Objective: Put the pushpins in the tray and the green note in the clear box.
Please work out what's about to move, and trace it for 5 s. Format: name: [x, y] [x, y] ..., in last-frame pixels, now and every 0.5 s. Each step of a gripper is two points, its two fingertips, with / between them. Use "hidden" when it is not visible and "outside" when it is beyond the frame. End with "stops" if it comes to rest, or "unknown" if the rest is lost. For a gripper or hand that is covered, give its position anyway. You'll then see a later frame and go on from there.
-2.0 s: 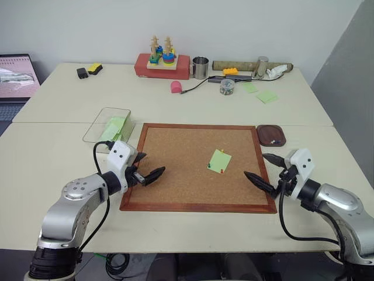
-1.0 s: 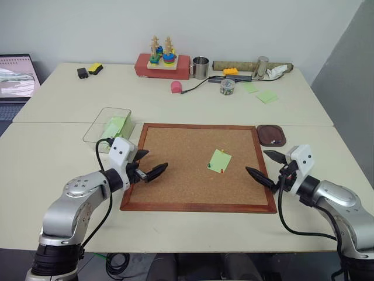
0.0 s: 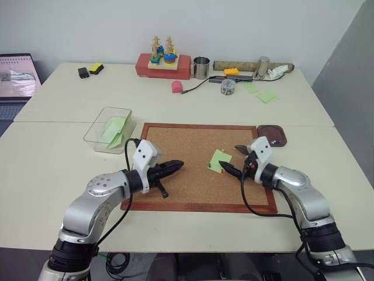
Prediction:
yellow pushpin: [223, 151] [223, 151] [223, 151] hidden hidden hidden hidden hidden [265, 128] stops
left gripper: [182, 162]/[184, 163] [185, 168]/[187, 170] [187, 174]/[188, 176] [188, 175]/[189, 177] stops
right gripper: [219, 161]/[234, 146] [214, 159]/[230, 145] [211, 156]/[226, 145] [217, 150]/[221, 147] [218, 149]/[220, 148] [217, 142]/[219, 140] [262, 119]/[264, 118] [269, 132]/[271, 131] [263, 129]/[278, 125] [249, 139]/[267, 129] [210, 182]/[223, 163]

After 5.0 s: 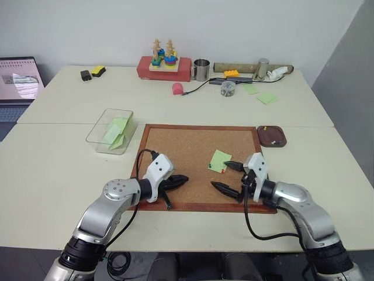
red pushpin: [222, 171] [222, 171] hidden hidden hidden hidden hidden [279, 136] stops
right gripper: [210, 182]/[223, 163] [211, 174]/[220, 163] [215, 168]/[219, 163] [216, 152]/[217, 150] [258, 126]/[259, 125] [268, 129]/[274, 127] [245, 138]/[261, 129] [214, 158]/[226, 143] [209, 160]/[217, 150] [205, 161]/[208, 157] [204, 162]/[206, 160]

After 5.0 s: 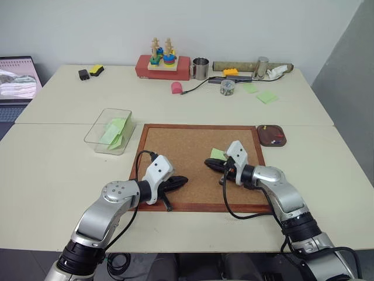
green paper note: [218, 159] [222, 146] [220, 144] [213, 141] [207, 141] [205, 141] [202, 141] [201, 138] [214, 140] [224, 142] [192, 120]
left gripper: [187, 178]/[188, 180] [189, 161]/[191, 163] [195, 138]/[198, 136] [204, 140]/[206, 138] [210, 141]/[212, 140] [209, 141]/[211, 140] [205, 140]/[207, 140] [204, 136]/[206, 137] [216, 139]/[217, 141] [226, 142]/[227, 143] [194, 119]/[196, 120]
right gripper: [204, 162]/[206, 160] [209, 155]/[210, 153] [209, 159]/[209, 156] [201, 159]/[201, 156] [195, 160]/[195, 157] [201, 151]/[202, 148] [213, 134]/[214, 131] [243, 115]/[244, 113] [257, 123]/[259, 122] [264, 128]/[276, 125] [238, 123]/[255, 109]

